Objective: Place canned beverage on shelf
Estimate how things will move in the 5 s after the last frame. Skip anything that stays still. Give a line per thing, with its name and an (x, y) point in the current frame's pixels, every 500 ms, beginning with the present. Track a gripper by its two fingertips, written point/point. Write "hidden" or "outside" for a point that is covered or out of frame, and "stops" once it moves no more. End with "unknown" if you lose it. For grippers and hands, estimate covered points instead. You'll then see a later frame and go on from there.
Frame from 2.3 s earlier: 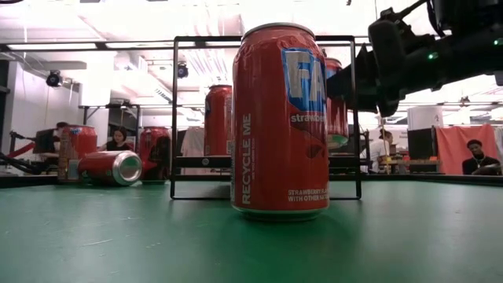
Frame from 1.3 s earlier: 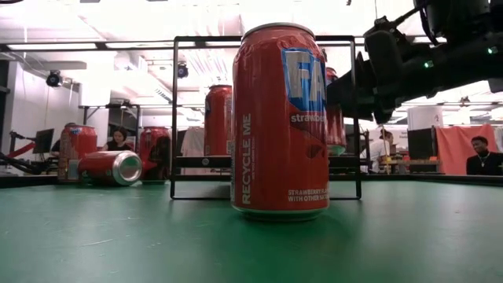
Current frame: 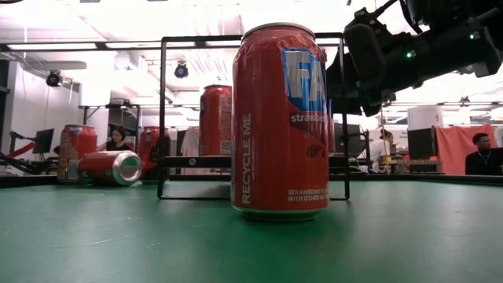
right gripper: (303, 91)/(299, 100) (298, 90)/(294, 99) (293, 89)/(289, 98) (288, 88)/(284, 97) (291, 76)/(287, 87) (294, 64)/(290, 78) (305, 36)/(308, 47) (325, 53)/(321, 56) (328, 78)/(316, 75) (317, 83)/(305, 79) (309, 83)/(296, 80)

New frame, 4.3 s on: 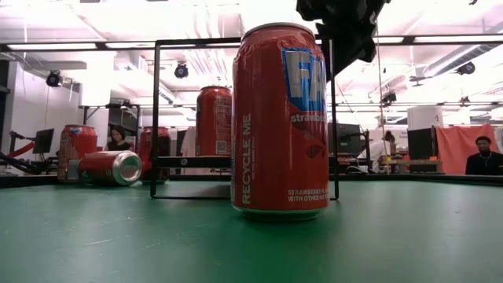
right gripper: (321, 83)/(308, 79) (312, 83)/(300, 80) (304, 82)/(291, 81) (296, 82)/(283, 82) (297, 76)/(283, 76) (302, 75)/(288, 74) (303, 74)/(288, 73) (299, 69)/(284, 69) (298, 71)/(284, 70) (296, 72)/(282, 71) (293, 70)/(278, 71)

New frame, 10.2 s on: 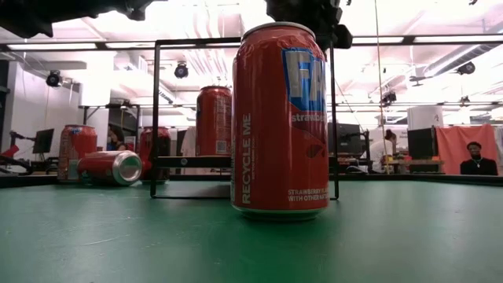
left gripper: outside outside outside outside outside (150, 17)/(152, 17) (120, 70)/(123, 70) (114, 118)/(118, 118) (124, 137)/(129, 137) (117, 148)/(129, 147) (108, 168)/(125, 163)
right gripper: (296, 72)/(278, 71) (291, 75)/(272, 74) (296, 74)/(277, 72) (313, 56)/(300, 53) (317, 25)/(311, 22) (307, 8)/(304, 5) (310, 9)/(307, 5) (312, 12)/(309, 8) (312, 18)/(309, 14) (312, 22)/(309, 18) (312, 24)/(309, 20)

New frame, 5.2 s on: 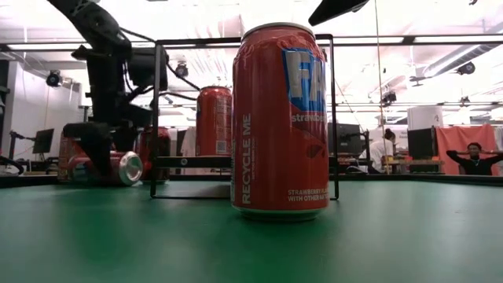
right gripper: (312, 25)/(309, 21) (308, 20)/(305, 16) (304, 16)/(302, 11) (300, 11)/(298, 6) outside outside outside outside outside outside outside

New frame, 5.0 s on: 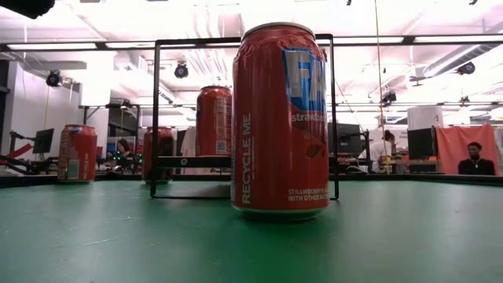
right gripper: outside outside outside outside outside outside outside (307, 29)/(316, 29) (300, 89)/(294, 92) (292, 111)/(286, 114) (291, 114)/(285, 117)

